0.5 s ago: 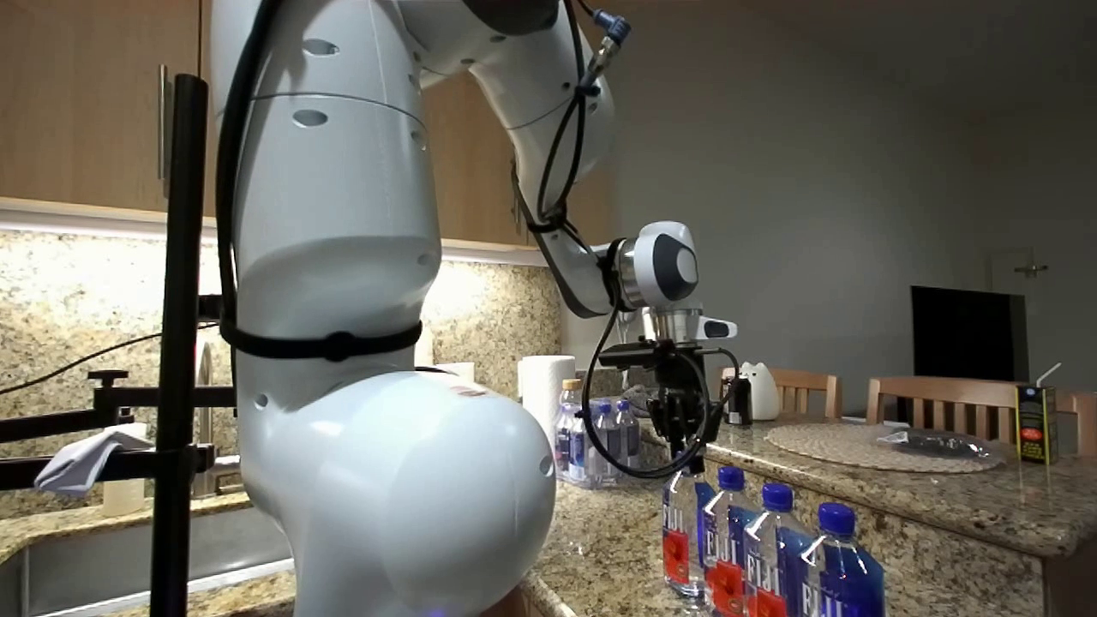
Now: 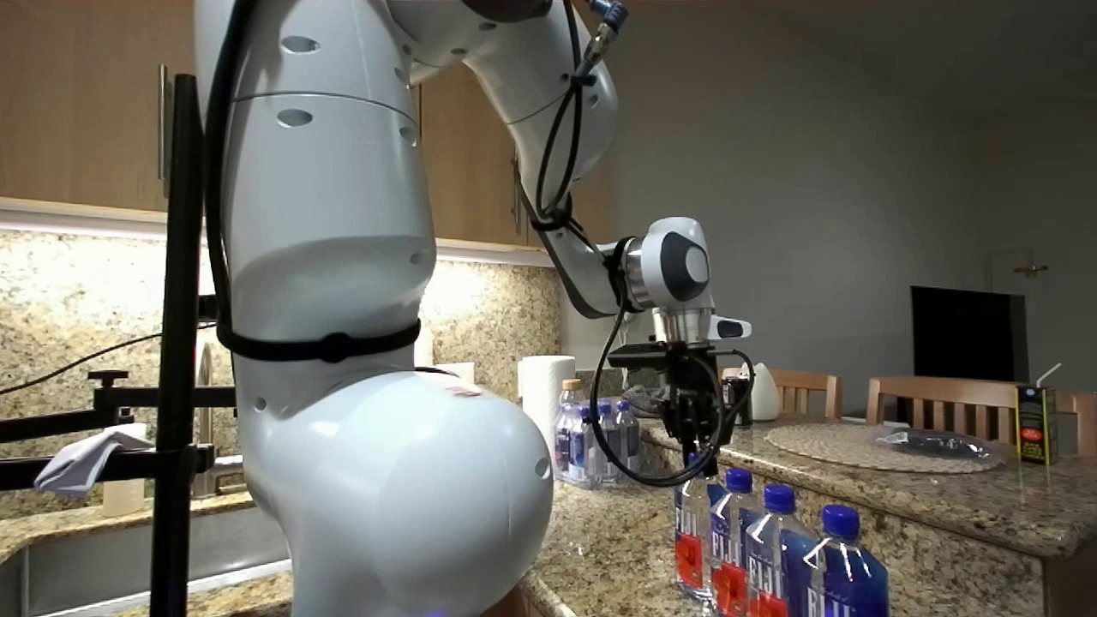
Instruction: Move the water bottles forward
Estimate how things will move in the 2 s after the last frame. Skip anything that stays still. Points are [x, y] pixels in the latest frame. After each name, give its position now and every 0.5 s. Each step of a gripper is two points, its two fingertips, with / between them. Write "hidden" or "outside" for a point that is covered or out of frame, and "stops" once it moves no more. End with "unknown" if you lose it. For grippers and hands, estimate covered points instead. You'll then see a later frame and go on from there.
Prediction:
gripper: [710, 475]/[694, 470] [710, 477]/[694, 472] [712, 477]/[695, 472] [718, 478]/[698, 472] [733, 470]/[692, 458]

